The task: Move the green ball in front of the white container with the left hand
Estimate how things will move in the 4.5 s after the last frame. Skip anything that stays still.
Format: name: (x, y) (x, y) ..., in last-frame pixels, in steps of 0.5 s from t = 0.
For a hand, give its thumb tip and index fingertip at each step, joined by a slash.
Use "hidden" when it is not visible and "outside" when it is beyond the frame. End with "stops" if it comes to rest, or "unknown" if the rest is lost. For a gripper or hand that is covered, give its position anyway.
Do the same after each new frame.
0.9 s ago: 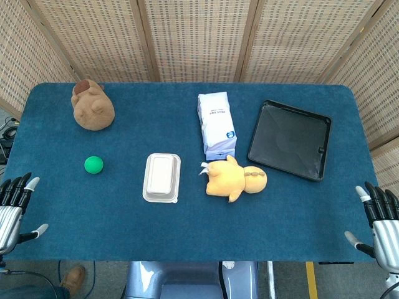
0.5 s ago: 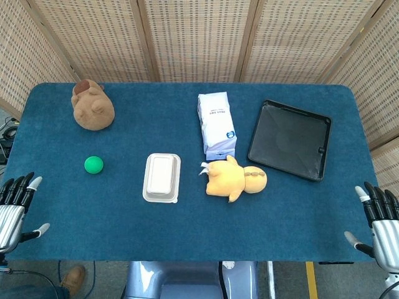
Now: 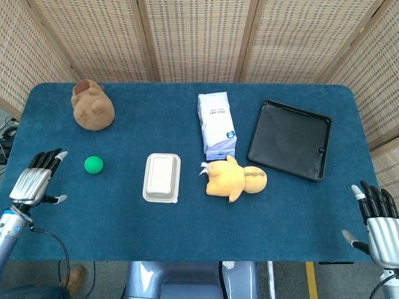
green ball: (94, 164) (94, 164) (94, 164) (92, 162) (122, 186) (143, 210) (154, 214) (156, 215) stops
left robot hand: (65, 197)/(67, 153) (88, 181)/(94, 145) (95, 176)/(100, 151) (95, 173)/(97, 152) (122, 199)/(130, 177) (140, 222)/(153, 201) (150, 225)/(165, 206) (151, 225)/(168, 204) (143, 219)/(162, 194) (96, 209)/(103, 170)
right robot hand: (343, 232)/(353, 186) (343, 230)/(352, 185) (345, 227)/(355, 183) (345, 227)/(357, 183) (347, 227)/(359, 183) (348, 227)/(361, 183) (349, 227)/(362, 183) (350, 227)/(364, 183) (351, 227)/(367, 183) (352, 228)/(368, 183)

